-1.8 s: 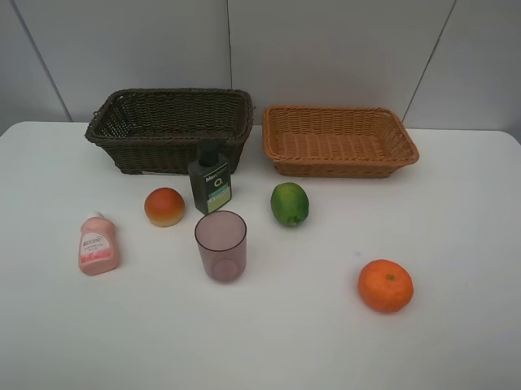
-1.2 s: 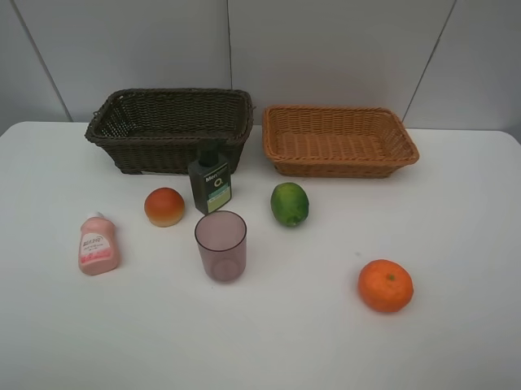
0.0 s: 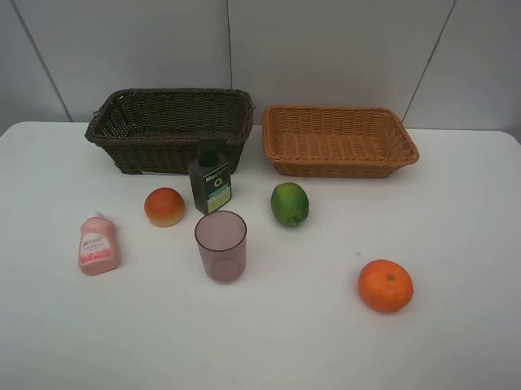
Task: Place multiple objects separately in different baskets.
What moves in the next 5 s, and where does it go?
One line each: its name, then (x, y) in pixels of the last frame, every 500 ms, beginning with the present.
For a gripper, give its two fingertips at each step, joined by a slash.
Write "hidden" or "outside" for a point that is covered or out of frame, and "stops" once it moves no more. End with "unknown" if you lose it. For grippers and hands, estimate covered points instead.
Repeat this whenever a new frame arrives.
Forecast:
right gripper: outside outside (508, 152)/(519, 146) (469, 168)/(497, 161) (404, 195)/(456, 186) (358, 226)/(425, 219) (352, 260)/(419, 259) (351, 283)/(418, 285) (353, 298)/(416, 298) (358, 301)/(416, 300) (359, 301)/(416, 299)

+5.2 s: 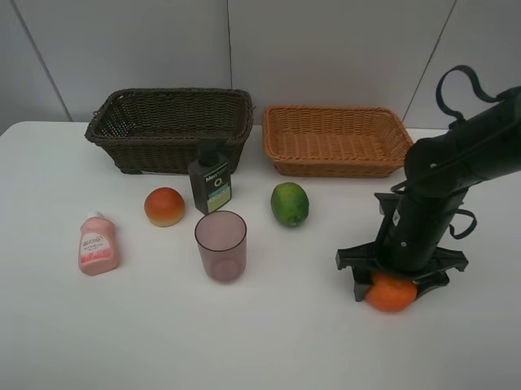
orange: (391, 287) (388, 280) (383, 233) (376, 176) (361, 129) (334, 115) (318, 133) (317, 146) (325, 149) stops
right gripper: (359, 301)/(416, 299) (356, 294)/(412, 293) (350, 249)/(408, 244) (345, 193)/(400, 186) (333, 144)/(383, 136) (311, 127)/(353, 118) (296, 138)/(339, 129) (293, 140)/(341, 129) (284, 147)/(337, 135) (260, 170)/(318, 159) (253, 179)/(315, 171)

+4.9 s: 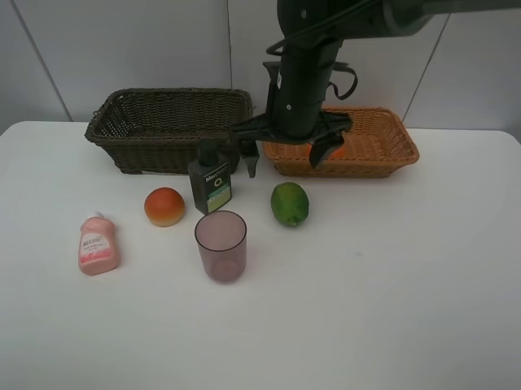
green lime: (290, 204) (290, 204) (290, 204) (290, 204) (289, 205) (289, 205) (289, 206) (289, 206) (306, 202) (318, 180) (330, 124)
right gripper: (252, 177)/(314, 168) (262, 191)/(322, 184) (261, 202)/(319, 197) (261, 205)/(315, 201) (264, 209)/(312, 204) (267, 213)/(308, 208) (268, 214)/(308, 209) (268, 214)/(308, 209) (284, 215)/(325, 203) (294, 199)/(339, 180) (306, 140)/(352, 124)

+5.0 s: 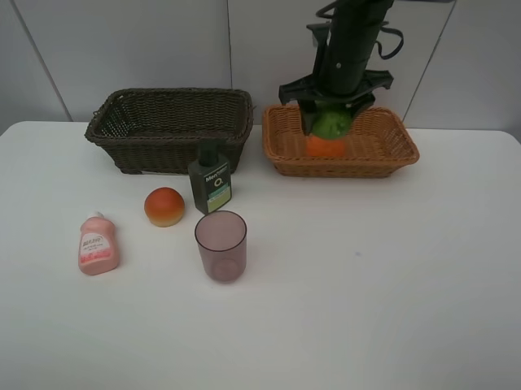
green lime: (331, 119) (357, 108) (365, 125) (364, 141) (366, 141) (362, 141) stops
right gripper: (307, 135)/(353, 119) (335, 117)/(376, 109) (346, 128)/(383, 124) (343, 137)/(385, 134) (328, 136)/(376, 132) (293, 152)/(347, 142) (261, 172)/(321, 156) (235, 198)/(299, 173) (320, 167)/(387, 156) outside outside

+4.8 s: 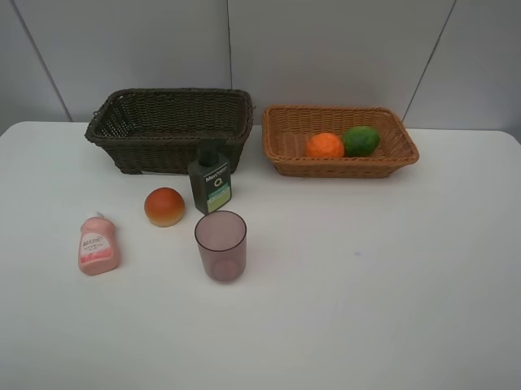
left gripper: outside outside outside outside outside outside outside outside outside (0, 193)/(9, 202) (13, 210)/(59, 220)

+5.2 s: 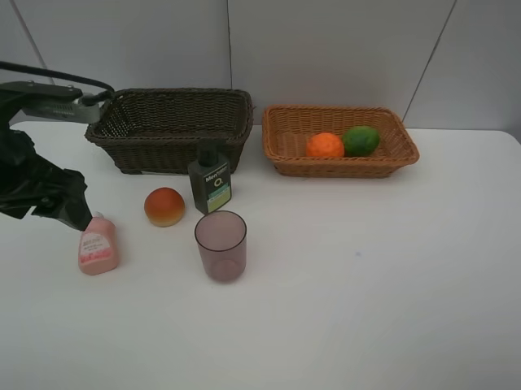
pink bottle: (99, 245) (99, 245) (99, 245) (99, 245) (100, 245) (102, 245) (102, 245) (102, 245) (88, 198) (93, 138) (107, 88)
left gripper: (20, 218)/(85, 229) (39, 212)/(104, 208) (51, 231)/(113, 223) (62, 247)/(121, 236) (72, 250)/(122, 240) (82, 253)/(124, 245) (82, 253)/(124, 245) (82, 253)/(124, 245) (67, 205)/(113, 203) (72, 145)/(118, 146) (87, 94)/(129, 96)

